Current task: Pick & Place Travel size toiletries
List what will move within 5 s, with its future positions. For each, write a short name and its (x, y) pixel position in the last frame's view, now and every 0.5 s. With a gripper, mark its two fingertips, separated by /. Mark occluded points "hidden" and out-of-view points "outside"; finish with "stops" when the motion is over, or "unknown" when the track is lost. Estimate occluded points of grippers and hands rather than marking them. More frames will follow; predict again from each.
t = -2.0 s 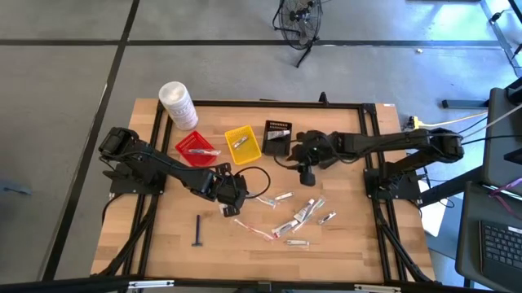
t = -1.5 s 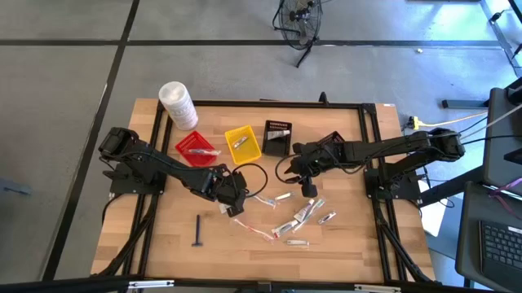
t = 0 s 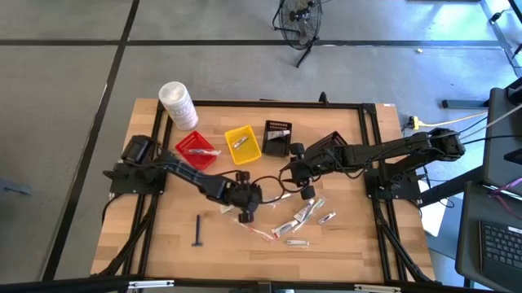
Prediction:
wrapped toothbrush: (262, 199) (262, 199) (255, 191) hidden (205, 156) (205, 154) (210, 154) (209, 152) (205, 150) (202, 150) (199, 150)
red plastic basket: (197, 150) (197, 150) (197, 150) (197, 150) (197, 150) (196, 152) (195, 152) (191, 154) (186, 156) stops
robot's left gripper: (256, 195)/(257, 200) (256, 196)/(257, 199) (251, 188)/(251, 189) (214, 161)/(214, 161) (212, 162)/(212, 162) (203, 156)/(203, 157) (212, 157)/(212, 158) (208, 157)/(208, 157) (207, 151)/(207, 153) (205, 146)/(206, 148) (202, 146)/(204, 149)

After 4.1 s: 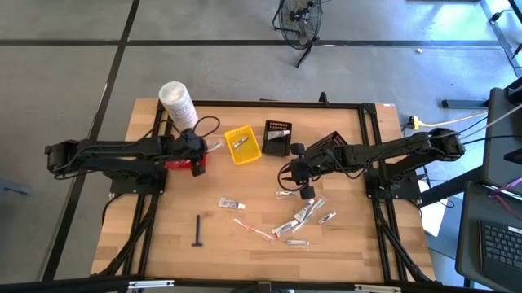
wrapped toothbrush: (205, 150) (202, 150) (199, 150) hidden hidden hidden hidden (194, 152) stops
robot's left gripper: (207, 151)/(207, 152) (203, 147)/(204, 149) (203, 147)/(204, 150) (212, 140)/(214, 143) (219, 141)/(221, 144) (210, 144)/(212, 147) (224, 150)/(225, 154) (235, 177)/(235, 180) (248, 185)/(249, 189) stops
robot's right gripper: (282, 179)/(281, 173) (283, 179)/(282, 173) (283, 178)/(282, 174) (283, 179)/(282, 173) (281, 179)/(280, 172) (281, 178)/(280, 173) (281, 178)/(280, 173) (281, 179)/(280, 173) (281, 188)/(280, 181) (285, 193)/(284, 184) (285, 197)/(284, 190)

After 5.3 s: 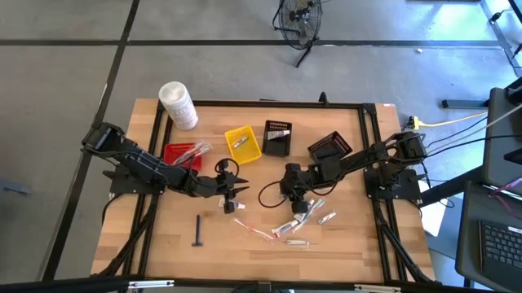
small silver tube: hidden (284, 193) (274, 181) (273, 177) (272, 176) (268, 175) (266, 174) (266, 174) (261, 169) (251, 155) (245, 150)
robot's left gripper: (248, 183)/(249, 186) (250, 174)/(251, 177) (255, 174)/(256, 177) (264, 166)/(264, 170) (264, 174)/(264, 177) (263, 171)/(263, 177) (265, 173)/(265, 179) (265, 175)/(265, 178) (264, 174)/(264, 176) (244, 150)/(244, 152) (242, 148)/(244, 150)
robot's right gripper: (284, 196)/(284, 190) (279, 195)/(279, 192) (271, 184)/(271, 181) (271, 179)/(271, 176) (271, 179)/(270, 176) (268, 177)/(268, 174) (267, 176)/(267, 173) (267, 176)/(267, 173) (269, 178)/(269, 169) (278, 177)/(279, 166) (278, 176)/(279, 167)

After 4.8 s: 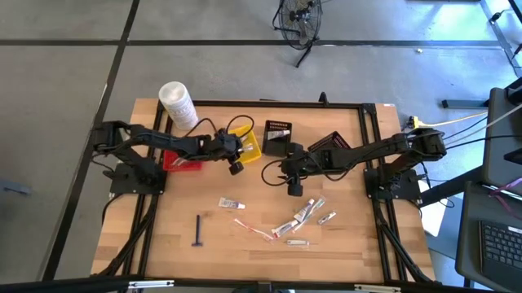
robot's left gripper: (242, 150)/(243, 152) (242, 145)/(244, 149) (249, 146)/(250, 150) (261, 161)/(262, 166) (261, 164)/(262, 168) (261, 164)/(262, 168) (261, 163)/(261, 167) (261, 163)/(261, 167) (258, 154)/(260, 159) (253, 151)/(255, 155) (255, 156)/(256, 160)
robot's right gripper: (278, 177)/(279, 167) (278, 176)/(279, 168) (279, 184)/(279, 176) (283, 200)/(281, 194) (302, 221)/(297, 212) (303, 217)/(299, 209) (300, 216)/(298, 211) (291, 198)/(289, 195) (279, 141)/(279, 139) (277, 144)/(277, 138) (283, 165)/(282, 155)

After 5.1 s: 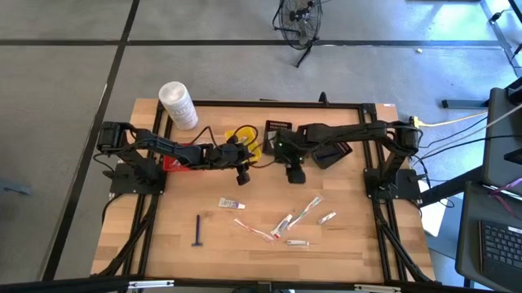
dark blue razor: (197, 231) (197, 231) (197, 231) (197, 231) (197, 231) (197, 231) (197, 231) (196, 231) (193, 231) (200, 219) (224, 187)
robot's left gripper: (255, 157)/(257, 161) (255, 157)/(257, 161) (256, 162)/(257, 167) (254, 157)/(256, 162) (226, 192)/(229, 196) (190, 216)/(195, 218) (191, 222)/(196, 223) (195, 225)/(200, 226) (194, 224)/(198, 225) (209, 211)/(209, 212) (240, 168)/(240, 169)
robot's right gripper: (286, 175)/(285, 166) (311, 192)/(310, 186) (318, 190)/(317, 184) (310, 180)/(308, 174) (292, 175)/(291, 168) (292, 174)/(291, 169) (291, 173)/(290, 169) (290, 173)/(289, 168) (287, 172)/(287, 167) (287, 173)/(285, 163) (285, 169)/(284, 160)

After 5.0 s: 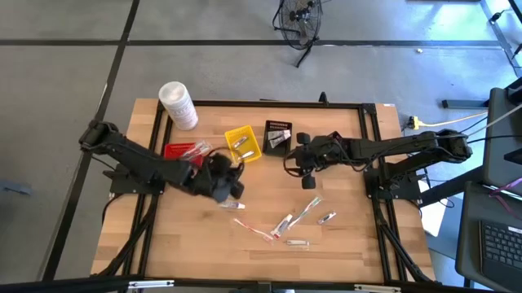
dark blue razor: (224, 187) (243, 179) (262, 171) (277, 164) (277, 164) (277, 164) (277, 164) (277, 164) (277, 164) hidden hidden
robot's left gripper: (240, 168)/(240, 169) (272, 162)/(273, 163) (282, 165)/(282, 166) stops
robot's right gripper: (285, 169)/(284, 160) (282, 169)/(281, 162) (274, 169)/(273, 162) (276, 167)/(276, 161) (283, 166)/(283, 159) (283, 165)/(283, 159) (281, 165)/(281, 163) (281, 165)/(281, 163) (286, 166)/(286, 164) (312, 151)/(313, 148) (330, 151)/(331, 148)

